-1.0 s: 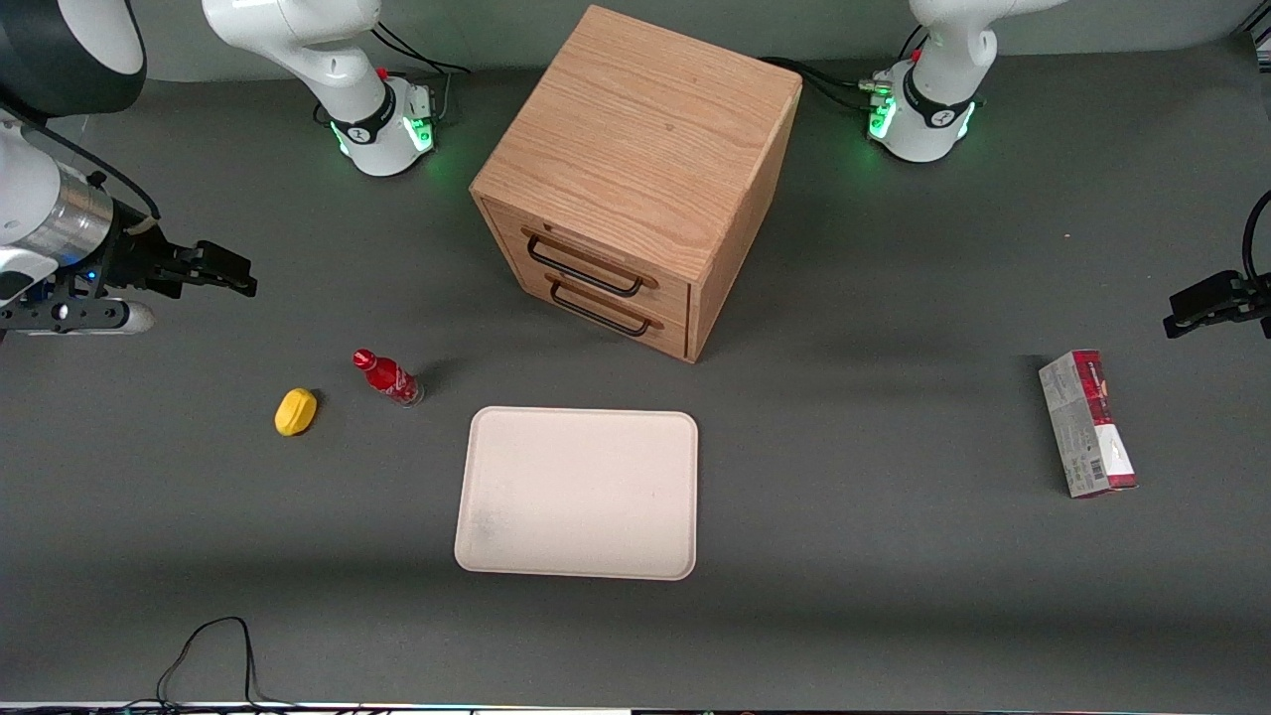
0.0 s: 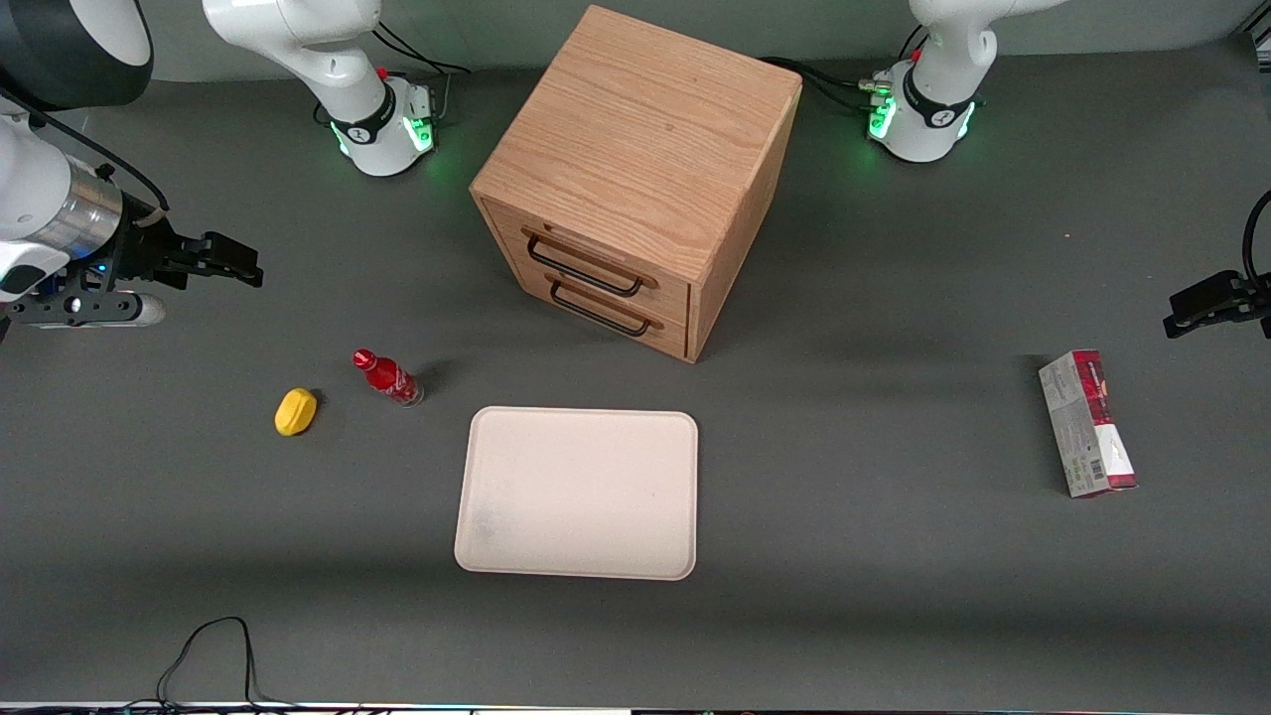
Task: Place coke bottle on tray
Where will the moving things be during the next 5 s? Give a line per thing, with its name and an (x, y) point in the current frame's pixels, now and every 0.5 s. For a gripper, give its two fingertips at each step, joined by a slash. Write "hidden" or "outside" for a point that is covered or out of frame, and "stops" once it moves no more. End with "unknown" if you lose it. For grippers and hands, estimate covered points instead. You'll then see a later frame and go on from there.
red coke bottle: (389, 377) (389, 377) (389, 377) (389, 377) (389, 377) (389, 377) (364, 372) (325, 363) (369, 411) (431, 470) (467, 510)
gripper: (190, 283)/(260, 280) (235, 287)/(305, 290) (256, 301)/(323, 304) (315, 341)/(372, 345) (339, 355)/(393, 358) (353, 364)/(392, 366) (364, 367)/(382, 368) (298, 355)/(319, 357) (256, 377)/(279, 381) (369, 463)/(389, 470) (438, 502)/(456, 510)

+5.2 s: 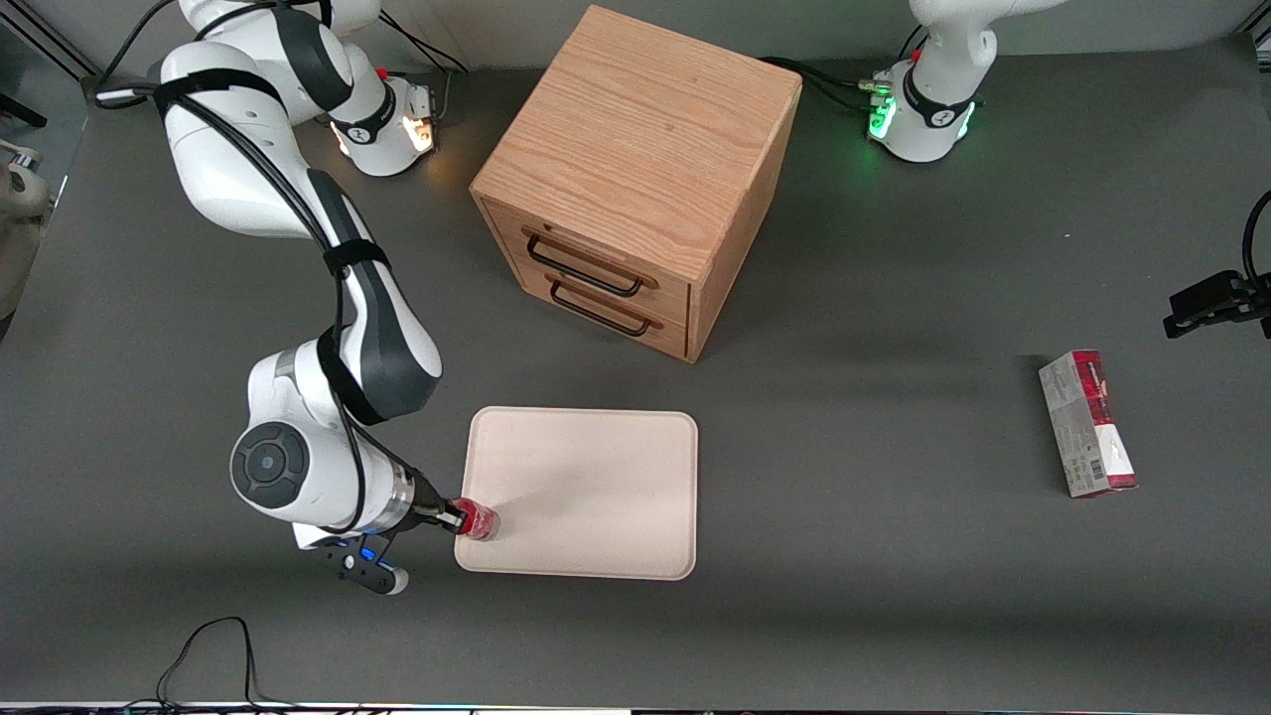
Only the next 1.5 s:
gripper: (441, 508)/(459, 516) (437, 506)/(466, 520) (410, 491)/(465, 514) (304, 397)/(369, 408)

